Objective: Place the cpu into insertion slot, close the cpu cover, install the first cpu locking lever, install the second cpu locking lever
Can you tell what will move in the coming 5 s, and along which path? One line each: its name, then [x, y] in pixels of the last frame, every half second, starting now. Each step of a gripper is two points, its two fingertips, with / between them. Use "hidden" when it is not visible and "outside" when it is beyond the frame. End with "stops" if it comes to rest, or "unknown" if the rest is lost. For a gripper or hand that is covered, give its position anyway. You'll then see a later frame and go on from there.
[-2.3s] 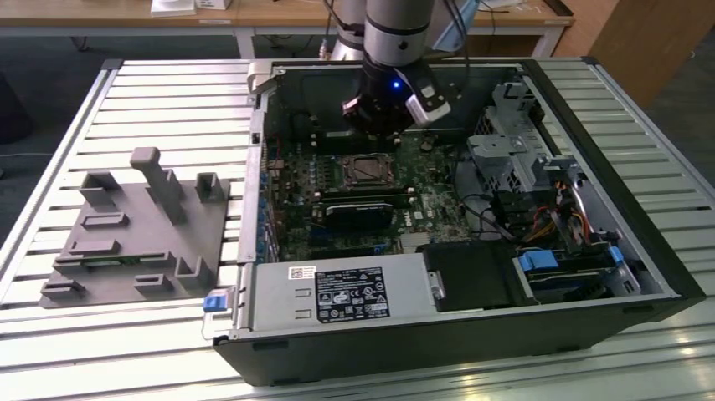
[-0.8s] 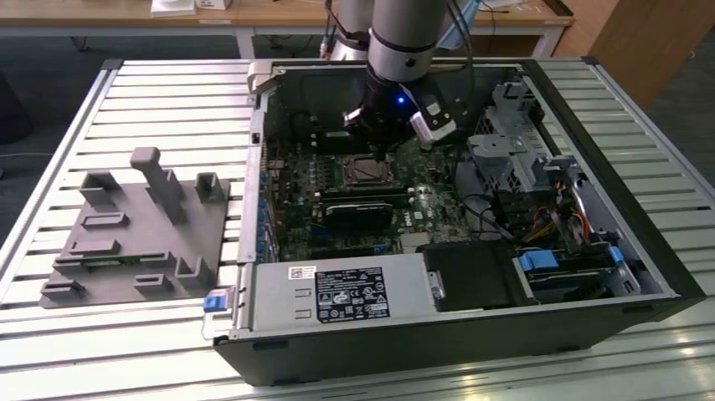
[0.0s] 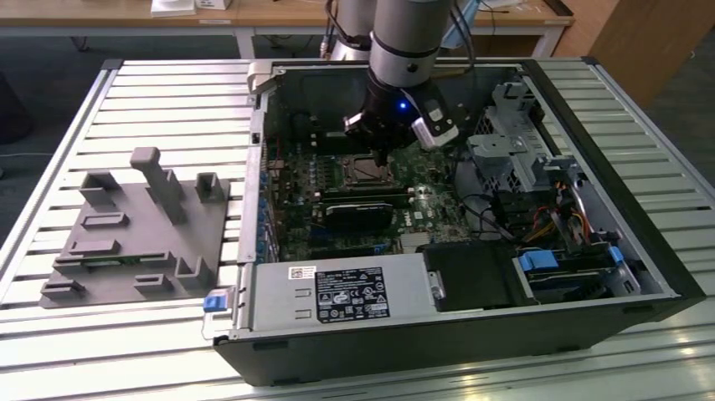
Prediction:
gripper: [379, 167]/[379, 167] [379, 166]/[379, 166] [380, 171]/[380, 171] [380, 175]/[380, 175] [381, 179]/[381, 179] [378, 181]/[377, 181] [367, 181]/[367, 181] [361, 182]/[361, 182] [361, 186]/[360, 186] stops

